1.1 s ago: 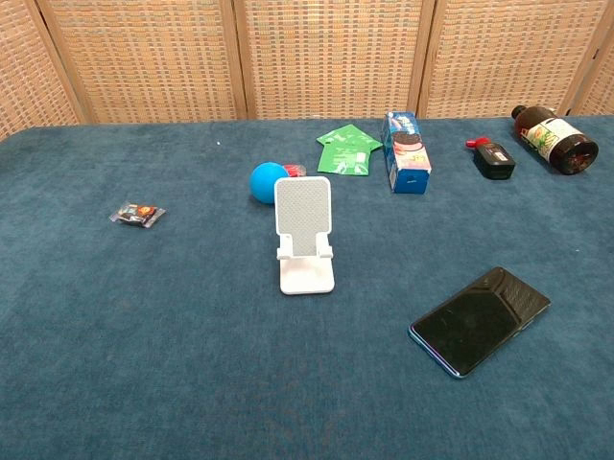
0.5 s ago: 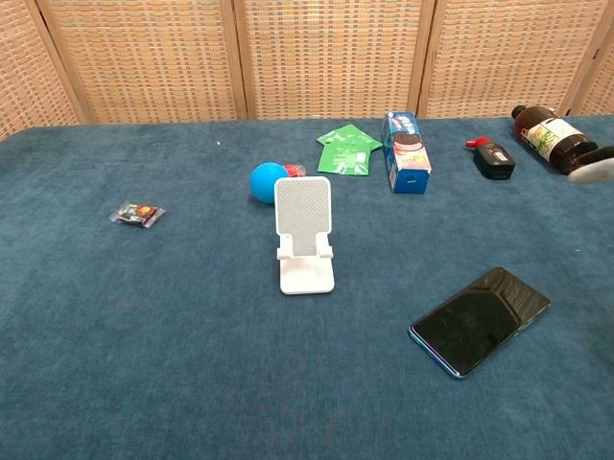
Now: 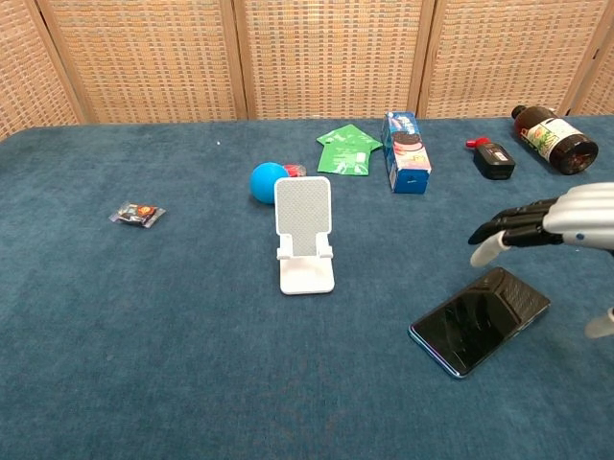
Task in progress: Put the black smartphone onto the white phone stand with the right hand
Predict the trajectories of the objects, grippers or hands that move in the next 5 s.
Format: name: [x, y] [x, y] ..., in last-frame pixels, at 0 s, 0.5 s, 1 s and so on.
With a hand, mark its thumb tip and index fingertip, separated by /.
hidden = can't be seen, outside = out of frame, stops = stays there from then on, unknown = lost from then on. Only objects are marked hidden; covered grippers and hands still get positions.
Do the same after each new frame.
black smartphone: [480, 320] [482, 322] [489, 328] [491, 322] [476, 265] [416, 193] [346, 153] [325, 158] [320, 182] [308, 184] [308, 186]
silver five-fingered robot hand: [589, 331]/[480, 233] [544, 348]/[459, 261] [546, 355]/[467, 271] [542, 348]/[472, 263] [519, 285]/[461, 199] [458, 203]/[387, 125] [388, 154]/[294, 94] [361, 151]/[240, 129] [354, 175]/[226, 172] [345, 175]/[202, 178] [369, 146]/[212, 130]

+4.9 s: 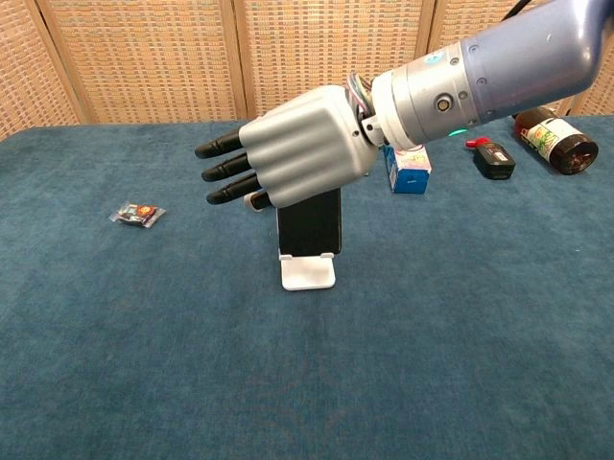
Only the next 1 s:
silver five-fingered robot hand: [355, 158]/[197, 152] [425, 96]/[272, 41] outside

